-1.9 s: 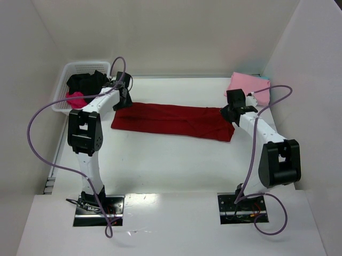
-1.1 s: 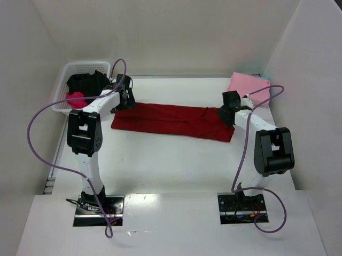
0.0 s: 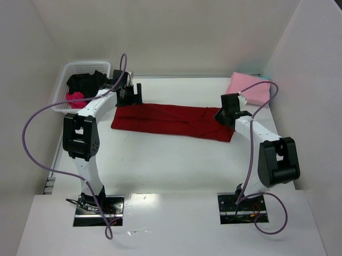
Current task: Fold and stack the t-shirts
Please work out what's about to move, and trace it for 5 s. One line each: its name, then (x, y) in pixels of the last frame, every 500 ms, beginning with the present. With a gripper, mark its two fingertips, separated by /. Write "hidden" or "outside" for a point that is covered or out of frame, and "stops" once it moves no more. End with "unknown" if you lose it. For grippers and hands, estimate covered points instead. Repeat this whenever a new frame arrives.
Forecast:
robot's left gripper: (126, 105)/(142, 104) (148, 113)/(163, 117) (141, 119)/(156, 122) (124, 120)/(140, 118) (123, 120)/(139, 119) (123, 115)/(138, 113) (123, 108)/(138, 107) (125, 103)/(141, 101) (125, 108)/(141, 106) stops
robot's right gripper: (218, 118)/(218, 118) (214, 125)/(217, 127) (208, 126)/(216, 132) (207, 127)/(215, 133) (207, 127)/(216, 134) (208, 127)/(217, 134) (209, 126)/(218, 133) (207, 125)/(216, 132) (207, 126)/(215, 132) (209, 129)/(213, 132) (212, 126)/(213, 127)

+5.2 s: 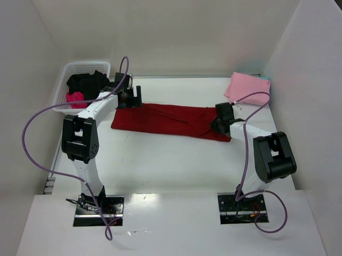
dark red t-shirt: (174, 121) (174, 121) (174, 121) (174, 121) (174, 121) (174, 121) (174, 121) (173, 119) (171, 120) (169, 125) (169, 128)
robot's left gripper: (124, 107)/(140, 106) (124, 107)/(140, 106) (124, 109)/(140, 107) (124, 109)/(140, 107) (125, 106)/(141, 107) (130, 110)/(145, 115) (134, 119)/(148, 124) (135, 122)/(150, 126) (138, 137)/(153, 140) (145, 149)/(160, 153) (154, 157)/(169, 163)
robot's right gripper: (212, 126)/(213, 127) (212, 122)/(212, 122) (209, 117)/(217, 123) (214, 110)/(220, 115) (216, 121)/(216, 121) (211, 120)/(211, 120) (209, 120)/(209, 120) (206, 113)/(206, 113) (203, 109)/(203, 109) (199, 104)/(199, 104) (194, 99)/(194, 99)

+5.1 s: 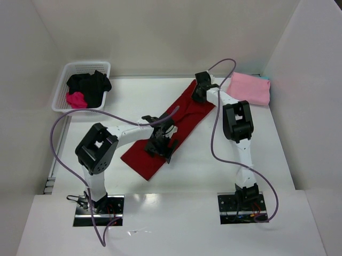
dark red t-shirt: (169, 129) (169, 129) (169, 129) (169, 127) (171, 126) (174, 128) (175, 131) stops
robot's left gripper: (153, 157)/(168, 162) (142, 141)/(159, 145) (142, 152)/(158, 155) (144, 154)/(160, 158) (159, 158)/(174, 165) (178, 167)/(193, 174) (173, 167)/(189, 172) (162, 162)/(180, 165) (145, 152)/(163, 149) (152, 162)/(169, 158) (149, 175)/(165, 172)
robot's right gripper: (194, 100)/(194, 100) (196, 97)/(196, 97) (199, 108)/(199, 108) (195, 102)/(195, 102) (187, 94)/(187, 94) (180, 95)/(180, 95) (184, 94)/(184, 94) (197, 80)/(201, 81) (199, 114)/(214, 118) (188, 150)/(202, 154) (188, 170)/(203, 174)

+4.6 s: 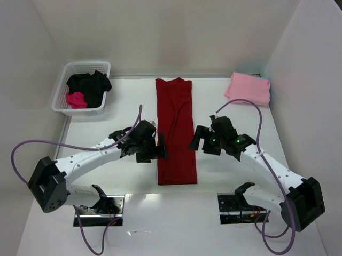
dark red t-shirt: (176, 133) (176, 133) (176, 133) (176, 133) (176, 133) (176, 133) (176, 133) (176, 133) (176, 133) (176, 131) (175, 122)
robot's left gripper: (151, 161)/(168, 158) (149, 174)/(166, 171) (148, 176)/(165, 174) (149, 179)/(165, 179) (155, 182)/(167, 181) (155, 182)/(167, 180) (154, 182)/(166, 180) (158, 181)/(162, 180) (160, 181)/(160, 181) (164, 171)/(164, 171) (155, 151)/(155, 151)
robot's right gripper: (188, 147)/(203, 151) (187, 168)/(202, 173) (186, 179)/(201, 182) (187, 177)/(201, 181) (191, 179)/(201, 182) (191, 179)/(201, 182) (192, 179)/(199, 181) (193, 179)/(196, 180) (193, 179)/(193, 179) (190, 169)/(190, 169) (192, 145)/(192, 145)

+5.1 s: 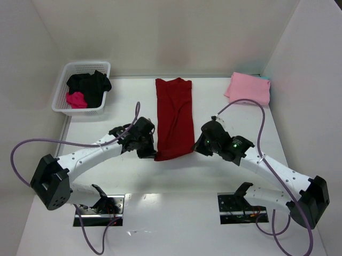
dark red t-shirt: (175, 119) (175, 116) (175, 113) (175, 112) stops
robot's left gripper: (156, 157)/(156, 157) (158, 134)/(158, 134) (156, 125)/(156, 125) (157, 120)/(157, 120) (157, 116)/(157, 116) (157, 114)/(157, 114) (150, 113)/(161, 110) (149, 105)/(160, 103) (149, 127)/(163, 126) (146, 144)/(161, 143) (148, 143)/(163, 142)
robot's right gripper: (193, 148)/(193, 148) (197, 129)/(197, 129) (193, 120)/(193, 120) (191, 114)/(191, 114) (192, 114)/(192, 114) (191, 112)/(191, 112) (187, 107)/(197, 111) (188, 100)/(191, 101) (190, 115)/(201, 119) (190, 136)/(201, 139) (189, 136)/(200, 140)

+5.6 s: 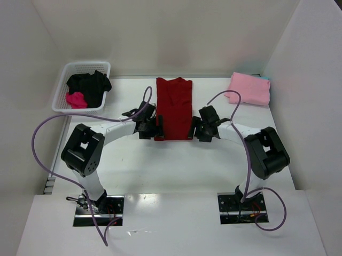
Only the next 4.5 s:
dark red t-shirt: (174, 110) (174, 110) (174, 110) (174, 114) (173, 118) (173, 118) (173, 114) (173, 111) stops
robot's left gripper: (150, 138)/(164, 136) (151, 137)/(162, 135) (156, 136)/(161, 136) (157, 139)/(157, 139) (154, 139)/(154, 139) (153, 127)/(153, 127) (155, 104)/(155, 104) (152, 98)/(152, 98) (153, 96)/(153, 96) (153, 90)/(153, 90)
robot's right gripper: (188, 137)/(199, 140) (188, 136)/(196, 138) (189, 136)/(191, 137) (190, 135)/(190, 135) (192, 135)/(192, 135) (191, 125)/(191, 125) (192, 104)/(192, 104) (187, 95)/(187, 95) (185, 94)/(185, 94) (184, 87)/(184, 87)

